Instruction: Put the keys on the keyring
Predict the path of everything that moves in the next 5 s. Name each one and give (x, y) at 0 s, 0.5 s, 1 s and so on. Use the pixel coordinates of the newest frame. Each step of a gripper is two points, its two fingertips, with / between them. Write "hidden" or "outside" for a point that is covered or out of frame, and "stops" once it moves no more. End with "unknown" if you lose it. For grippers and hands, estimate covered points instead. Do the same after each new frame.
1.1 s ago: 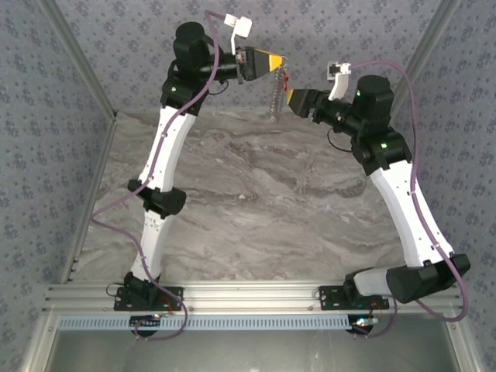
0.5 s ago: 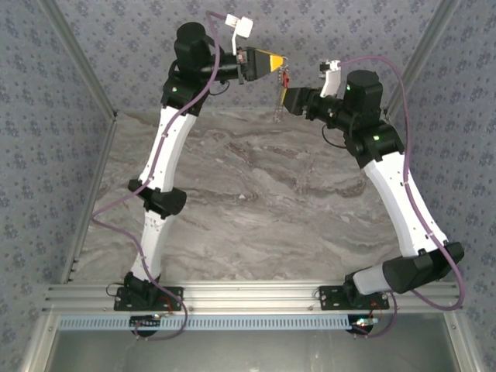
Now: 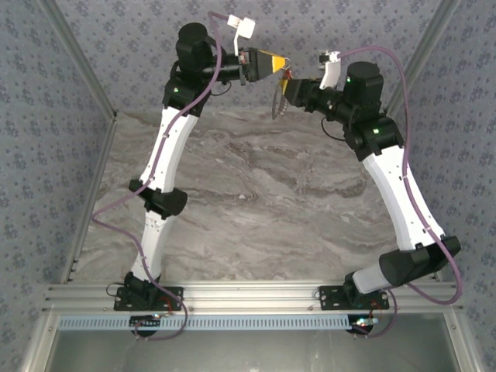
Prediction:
metal keyring holder plate: (280, 94) (282, 96) (283, 98) (285, 99) (286, 100) (287, 100) (282, 99) (286, 100) (285, 101) (285, 102) (290, 103)
key with red tag: (288, 76) (290, 78) (292, 80) (293, 81) (294, 82) (295, 82) (288, 86) (292, 80) (294, 73) (295, 72) (300, 76)
robot's right gripper: (285, 83)/(295, 83) (290, 84)/(290, 84) (293, 88)/(294, 88) (295, 85)/(296, 85) (295, 82)/(295, 82) (295, 91)/(295, 91) (285, 96)/(286, 96) (298, 89)/(298, 89) (295, 79)/(295, 79) (294, 78)/(295, 78) (300, 82)/(301, 82)

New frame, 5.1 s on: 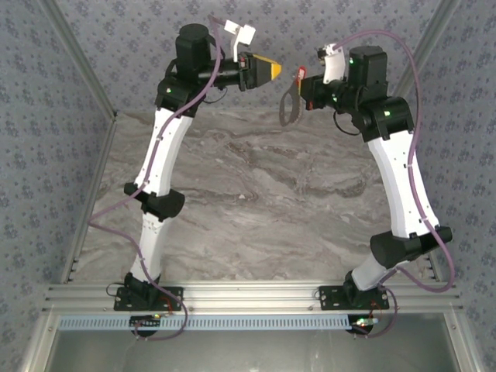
metal keyring holder plate: (291, 104) (283, 121) (267, 136) (263, 151) (264, 162) (261, 175) stops
key with red tag: (301, 77) (295, 103) (277, 122) (269, 151) (264, 180) (254, 198) stops
robot's left gripper: (276, 66)/(278, 68) (245, 57)/(250, 57) (227, 51)/(233, 50) (224, 51)/(230, 50) (225, 52)/(231, 51) (232, 54)/(238, 53) (235, 64)/(249, 66) (199, 82)/(218, 85) (142, 104)/(165, 112) (123, 181)/(156, 184) (125, 195)/(154, 191)
robot's right gripper: (301, 84)/(301, 84) (295, 110)/(296, 110) (278, 128)/(279, 128) (268, 156)/(268, 156) (265, 188)/(266, 188) (244, 203)/(257, 201) (280, 153)/(303, 155) (333, 147)/(357, 161) (328, 144)/(351, 157) (335, 157)/(361, 169) (331, 175)/(358, 178)

